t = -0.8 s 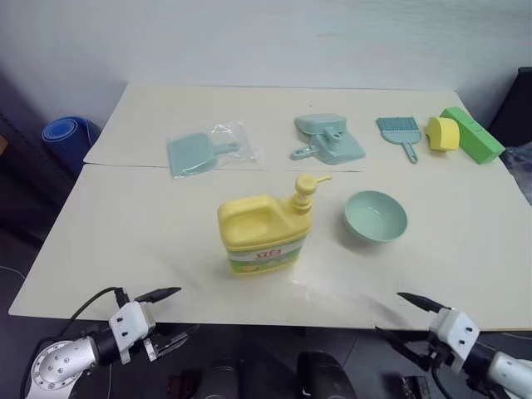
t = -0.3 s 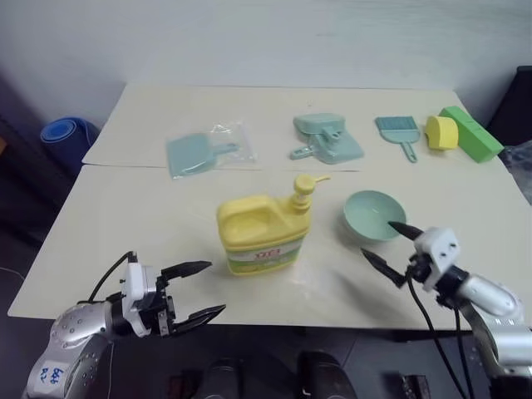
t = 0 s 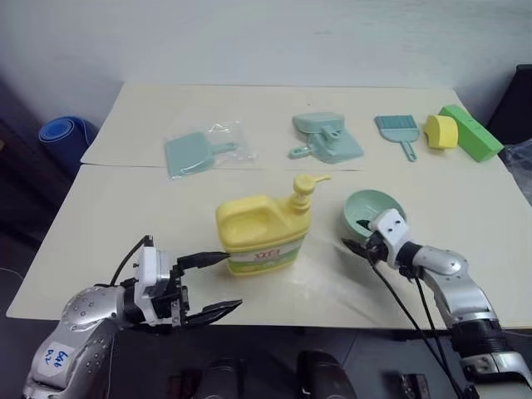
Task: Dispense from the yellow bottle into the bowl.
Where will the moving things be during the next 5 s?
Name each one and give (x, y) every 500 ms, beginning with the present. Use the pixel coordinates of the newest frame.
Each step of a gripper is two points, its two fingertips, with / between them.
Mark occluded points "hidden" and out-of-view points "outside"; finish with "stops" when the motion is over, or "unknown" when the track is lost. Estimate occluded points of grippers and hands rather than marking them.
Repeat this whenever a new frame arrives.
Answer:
green bowl: (375, 217) (366, 206) (371, 211) (373, 216) (376, 213) (379, 210) (372, 191) (363, 177) (356, 181) (353, 185) (353, 186)
left gripper: (230, 254)/(243, 301) (226, 203)/(229, 229) (263, 190)/(265, 204) (269, 210)/(269, 214) (270, 200)/(267, 229) (270, 191)/(266, 244) (296, 169)/(295, 196) (318, 161)/(319, 166) (321, 164)/(321, 168) (319, 168)/(319, 171) (322, 171)/(322, 175)
right gripper: (356, 221)/(341, 239) (351, 219)/(345, 224) (360, 227)/(355, 232) (365, 234)/(360, 240) (363, 229)/(357, 235) (360, 225)/(353, 230) (356, 212)/(349, 219) (351, 202)/(343, 213) (346, 205)/(337, 217) (344, 208)/(334, 220) (344, 210)/(334, 222)

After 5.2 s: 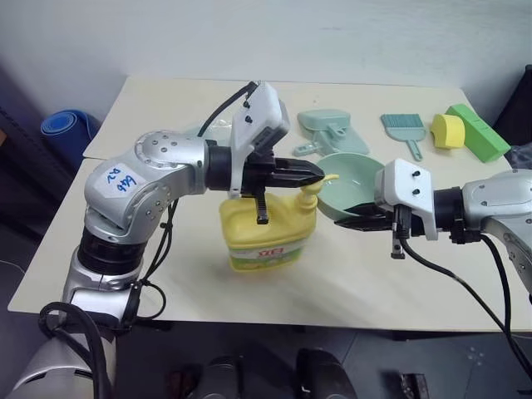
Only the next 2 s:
green bowl: (352, 187) (351, 189) (353, 192) (365, 195) (388, 210)
left gripper: (324, 173)/(324, 176) (320, 176)/(320, 179) (309, 174)/(309, 177) (265, 157)/(265, 161) (205, 187)/(204, 190)
right gripper: (343, 210)/(334, 223) (342, 211)/(332, 224) (344, 214)/(334, 226) (356, 214)/(346, 223) (375, 226)/(367, 233)

